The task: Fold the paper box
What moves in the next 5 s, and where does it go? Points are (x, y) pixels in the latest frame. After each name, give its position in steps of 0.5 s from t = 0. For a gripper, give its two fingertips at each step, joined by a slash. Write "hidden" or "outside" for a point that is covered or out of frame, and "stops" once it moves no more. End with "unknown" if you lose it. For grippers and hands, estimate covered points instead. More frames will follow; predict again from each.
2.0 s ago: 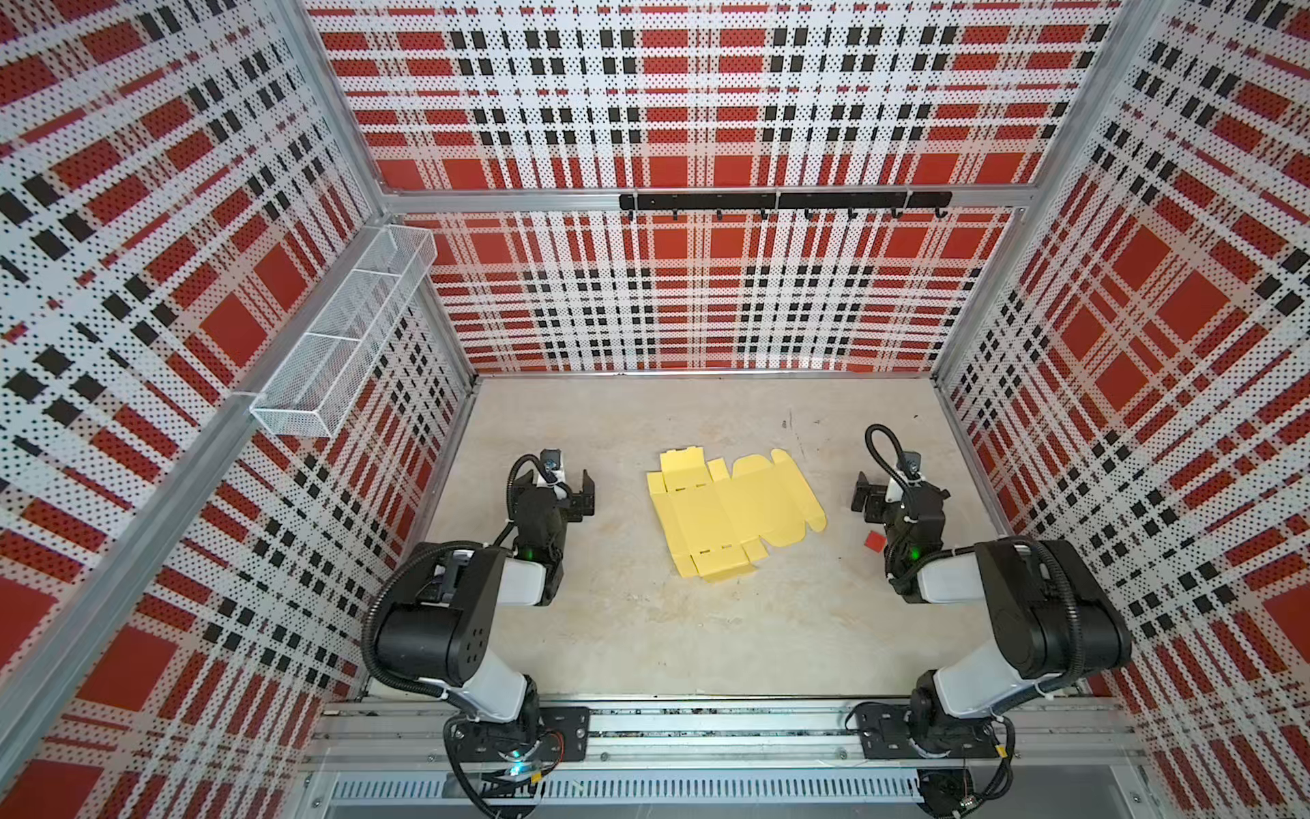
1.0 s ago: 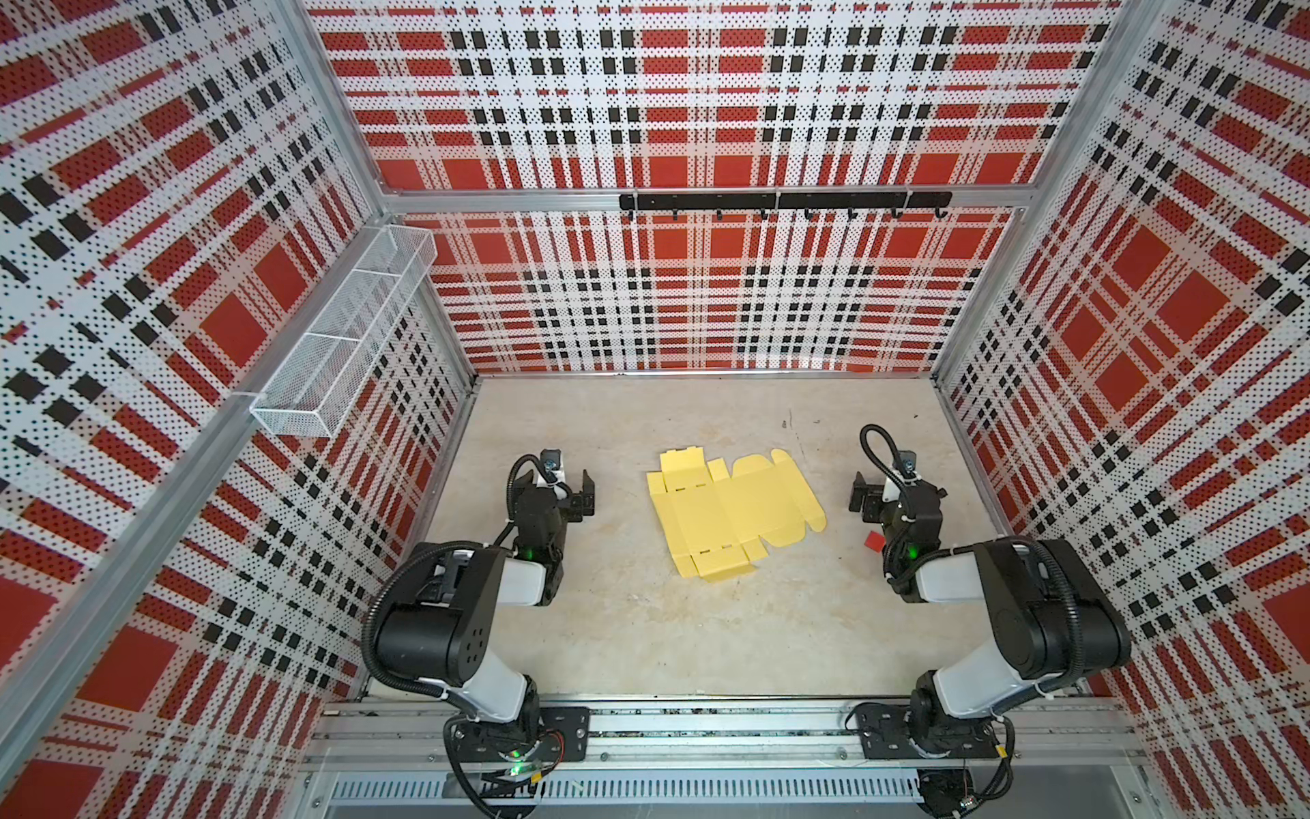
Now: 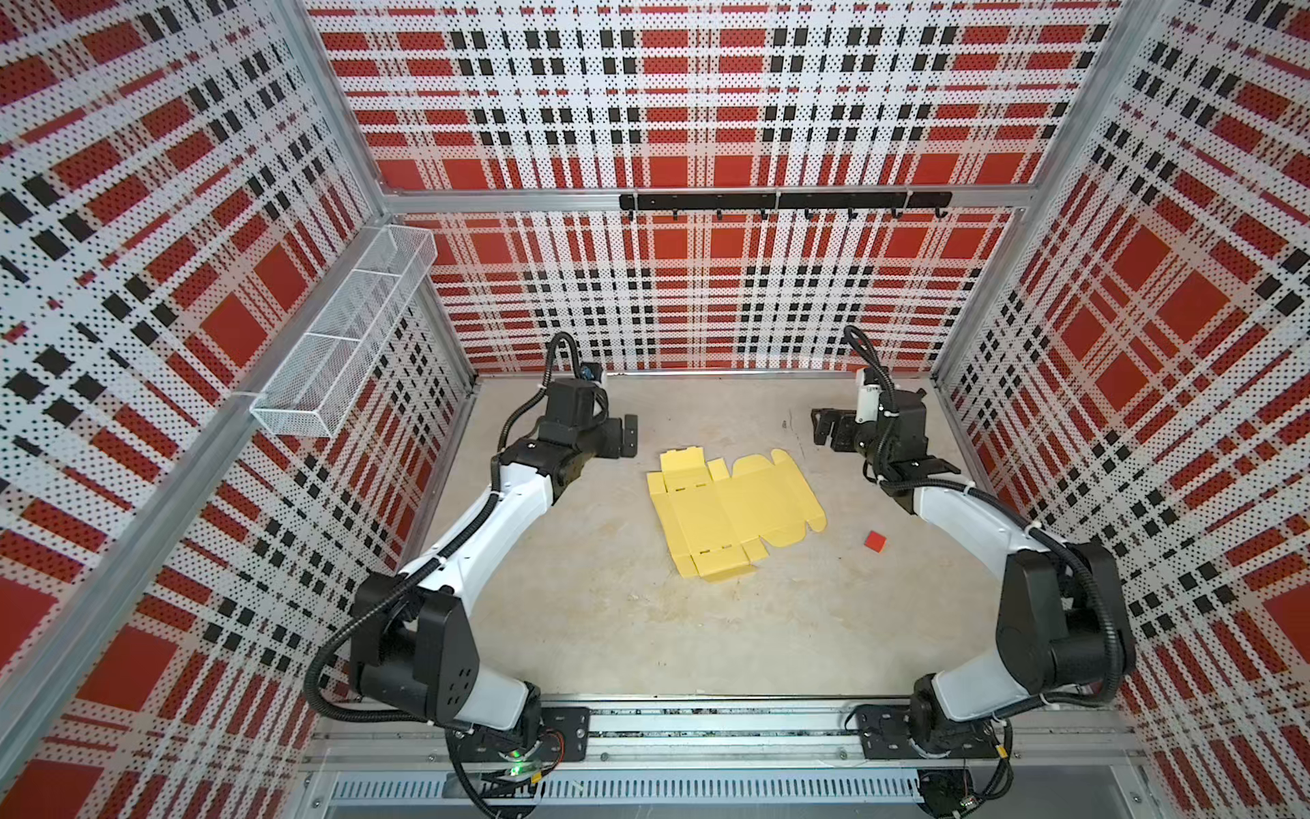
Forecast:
robot's left gripper: (583, 424)/(632, 427) (625, 501)/(666, 489) (643, 518)/(680, 500) (643, 512)/(679, 494) (639, 512)/(667, 495) (638, 502)/(650, 496) (635, 511)/(654, 502) (647, 505)/(652, 503) (655, 489)/(656, 489) (659, 480)/(659, 480) (661, 477)/(661, 477)
robot's right gripper: (813, 413)/(857, 416) (782, 463)/(819, 475) (777, 475)/(811, 487) (767, 488)/(801, 499) (759, 505)/(794, 516) (764, 510)/(799, 521) (765, 513)/(800, 523) (768, 512)/(804, 521) (747, 501)/(786, 490) (668, 536)/(701, 493) (649, 536)/(680, 493)

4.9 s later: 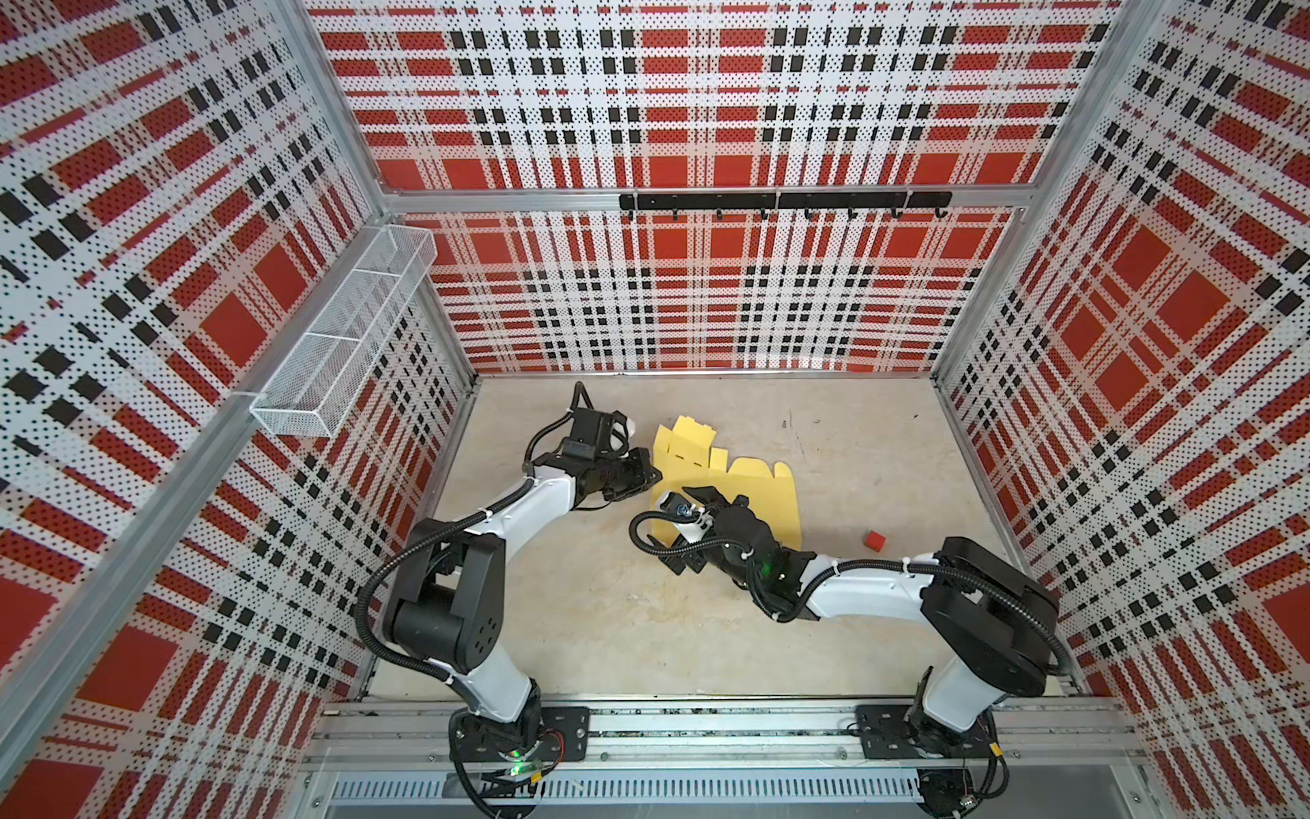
robot's right gripper: (650, 535)/(683, 492) (649, 538)/(680, 496) (663, 522)/(698, 483) (680, 513)/(716, 477) (672, 504)/(708, 470) (674, 501)/(711, 467) (716, 526)/(753, 490) (726, 552)/(760, 515) (718, 559)/(750, 523) (713, 548)/(748, 514) (721, 539)/(758, 507)

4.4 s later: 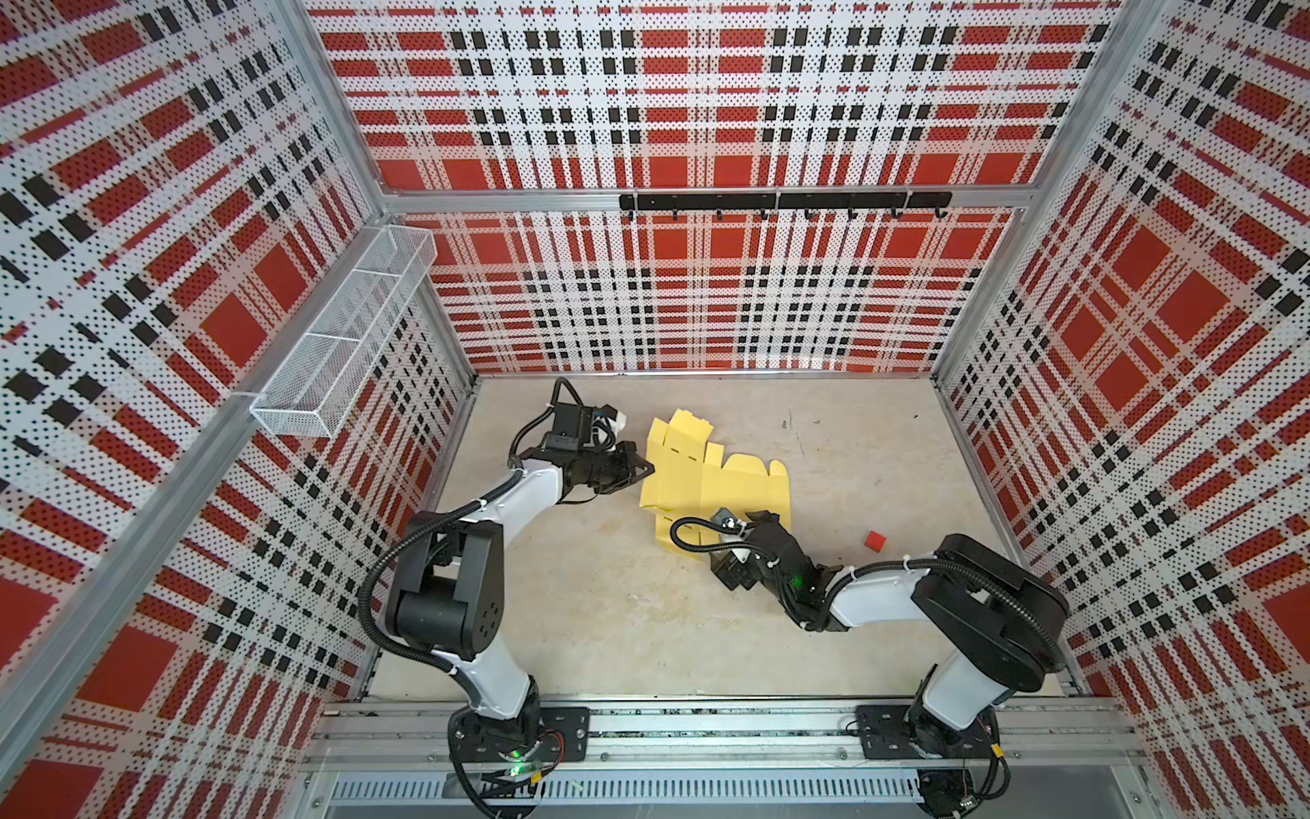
yellow paper box: (710, 487) (710, 489) (710, 490) (710, 491) (709, 491) (702, 482) (711, 509) stops
robot's left gripper: (653, 470)/(653, 470) (657, 472)/(657, 472) (659, 473)/(659, 473) (660, 472)/(660, 472) (661, 473)/(661, 473) (652, 455)/(652, 455) (688, 451)/(688, 451) (709, 459)/(709, 459) (719, 454)/(719, 454) (724, 468)/(724, 468) (724, 464)/(724, 465)
robot's right gripper: (713, 551)/(746, 516) (719, 541)/(755, 508) (721, 527)/(758, 497) (720, 523)/(757, 494) (717, 524)/(753, 496) (724, 502)/(765, 479) (769, 454)/(802, 464) (782, 449)/(798, 476) (768, 452)/(778, 480) (754, 455)/(760, 477) (750, 455)/(754, 471)

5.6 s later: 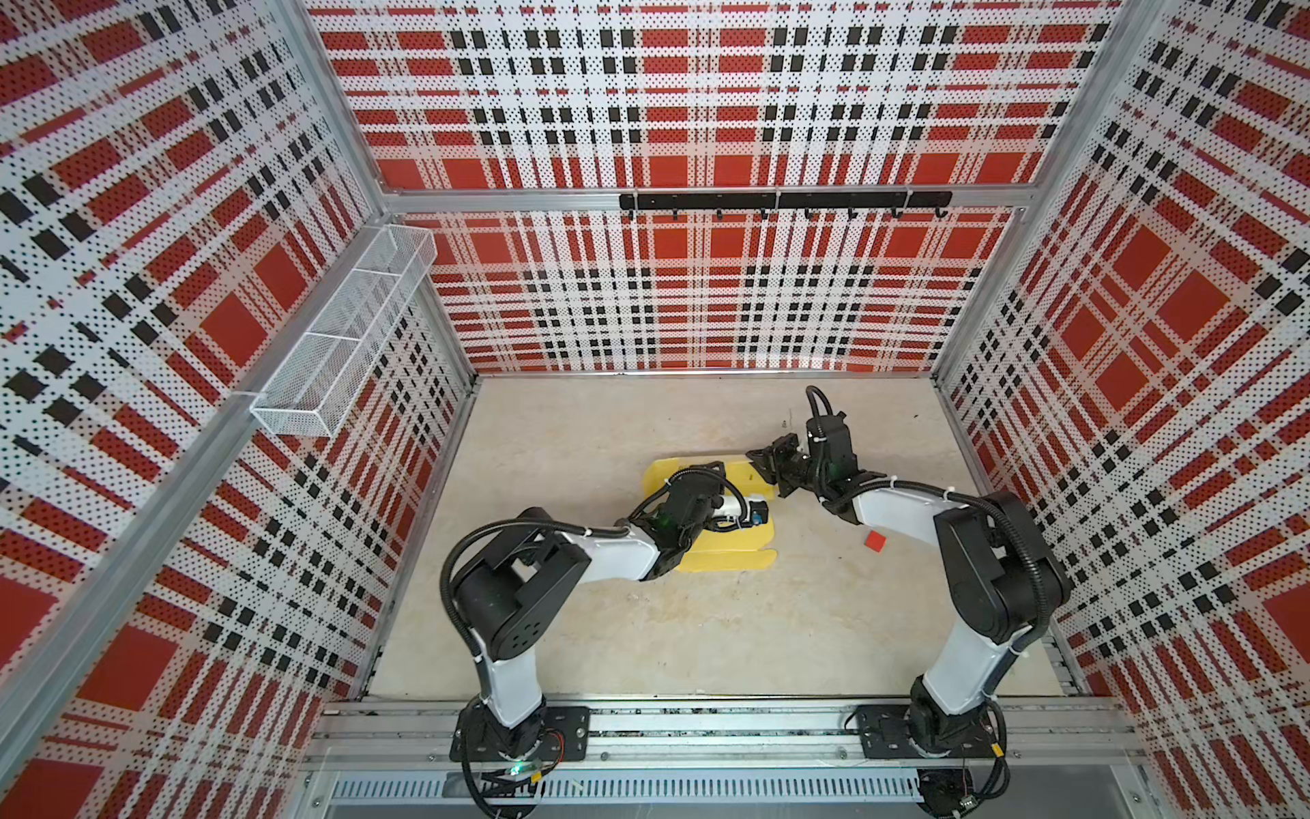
yellow paper box: (712, 514) (718, 518) (724, 519) (726, 519) (725, 522) (725, 526) (726, 531) (727, 536) (733, 527) stops
robot's left gripper: (721, 464)/(719, 488) (654, 421)/(674, 455) (666, 455)/(690, 474) (683, 472)/(706, 484) (682, 484)/(704, 494) (684, 487)/(705, 497) (686, 493)/(705, 504) (688, 493)/(709, 507) (678, 487)/(701, 498) (691, 498)/(709, 508) (694, 500)/(711, 510)
robot's right gripper: (747, 454)/(748, 458) (745, 459)/(746, 463) (750, 462)/(751, 464) (742, 451)/(743, 454) (737, 452)/(740, 458) (736, 460)/(741, 470) (724, 464)/(729, 473) (724, 468)/(724, 469) (728, 460)/(729, 462) stops

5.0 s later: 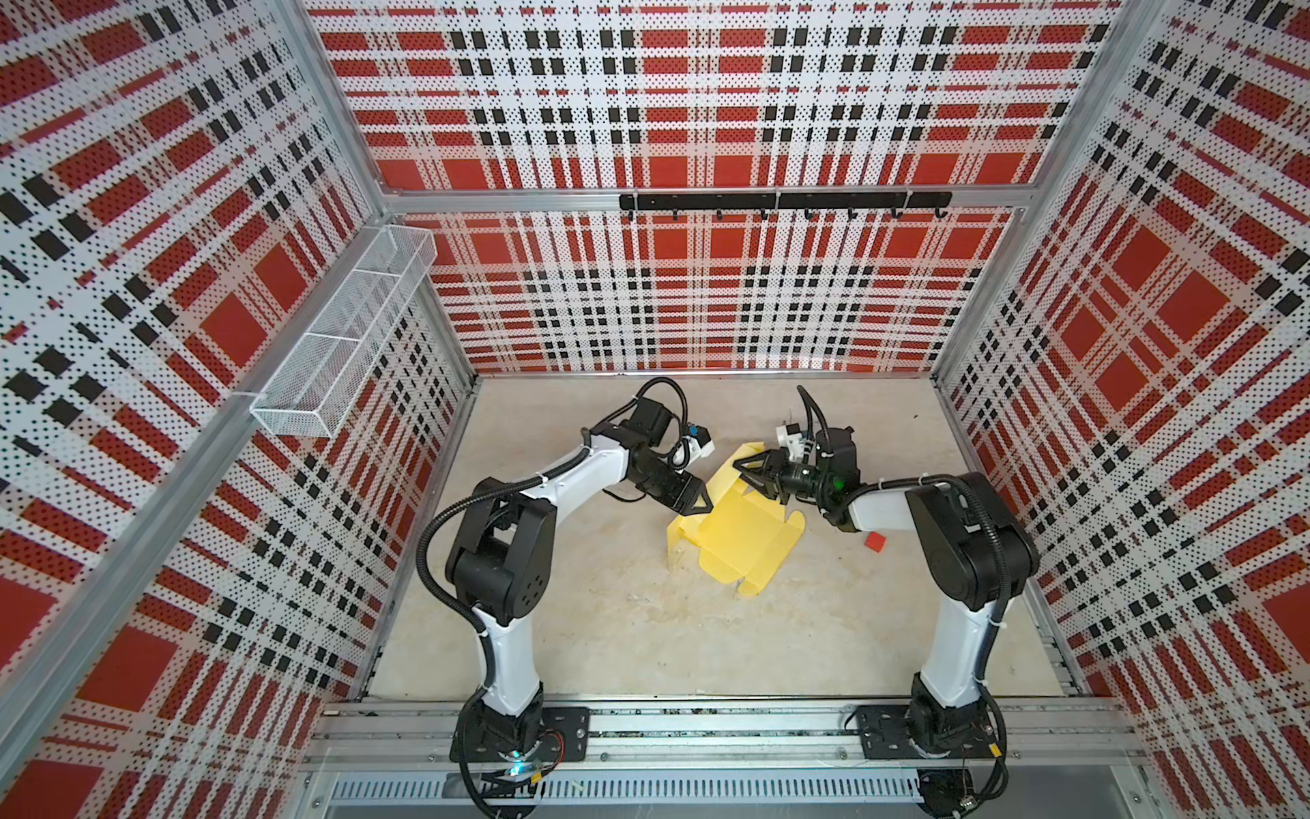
yellow paper box: (737, 522) (737, 522) (739, 520) (745, 495) (746, 485) (748, 484) (768, 492) (796, 518) (806, 526) (815, 530) (816, 537)
robot's left gripper: (694, 500)/(711, 510) (694, 501)/(711, 510) (672, 469)/(694, 481) (645, 457)/(661, 475) (661, 477)/(668, 508) (687, 493)/(690, 520) (710, 483)/(716, 505) (737, 501)/(744, 524) (741, 518)/(751, 539) (748, 513)/(757, 528) (754, 513)/(762, 525)
robot's right gripper: (735, 463)/(738, 472) (723, 469)/(726, 476) (721, 471)/(722, 471) (734, 440)/(734, 441) (739, 433)/(739, 433) (739, 432)/(739, 432) (753, 441)/(753, 441) (789, 470)/(789, 470) (795, 475)/(795, 475) (803, 476)/(804, 476) (812, 481)/(812, 481)

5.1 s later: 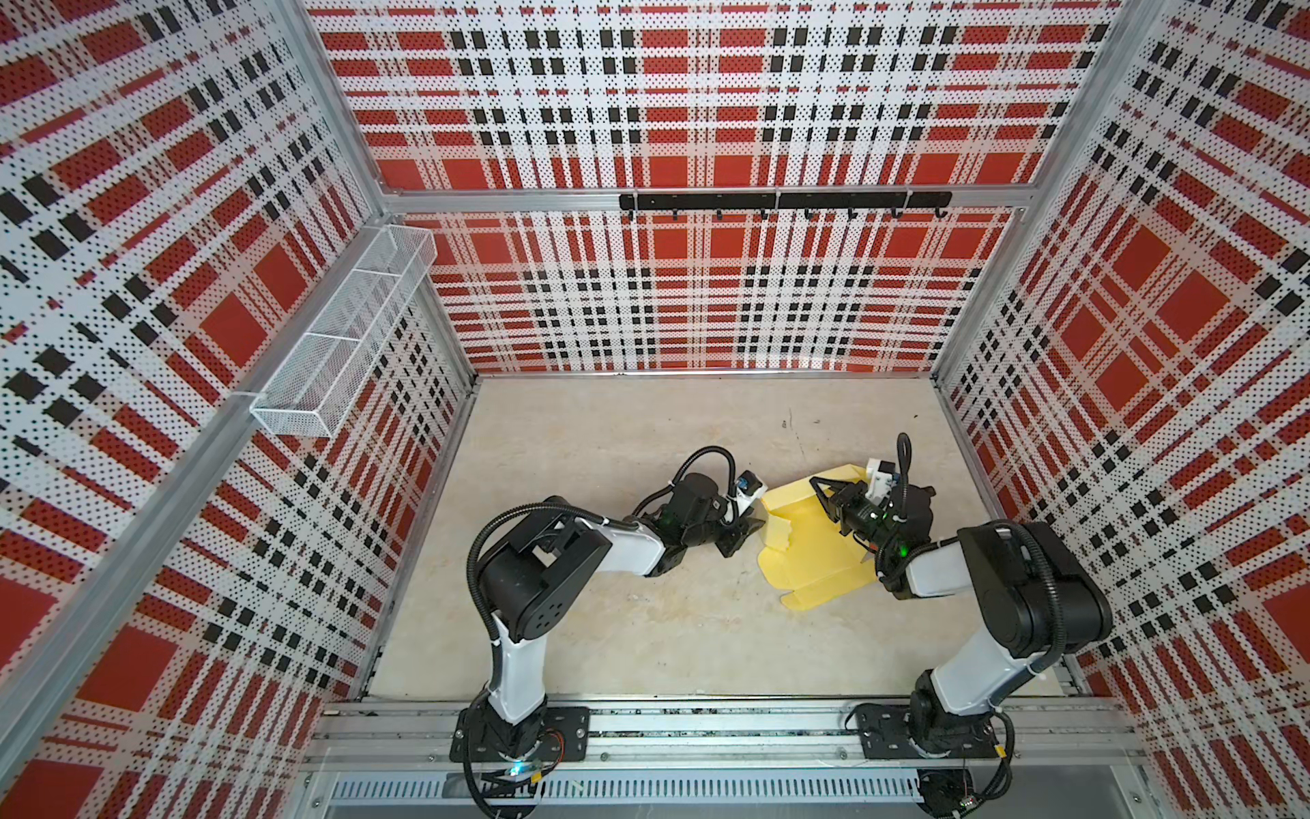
yellow paper box: (817, 538) (821, 541) (824, 543) (828, 536) (827, 533) (815, 536) (806, 535) (788, 533) (774, 531) stops
robot's left gripper: (755, 512)/(764, 524) (759, 508)/(772, 523) (767, 514)/(782, 532) (772, 511)/(780, 520) (774, 506)/(782, 513) (774, 495)/(778, 499) (769, 490)/(773, 493) (757, 488)/(760, 490) (733, 488)/(736, 491) stops
robot's right gripper: (812, 481)/(812, 481) (821, 482)/(821, 482) (824, 483)/(824, 483) (831, 485)/(831, 485) (835, 485)/(835, 485) (829, 487)/(829, 492) (820, 488)/(822, 502) (788, 501)/(796, 519) (792, 446)/(808, 464) (765, 446)/(781, 457) (749, 463)/(763, 472)

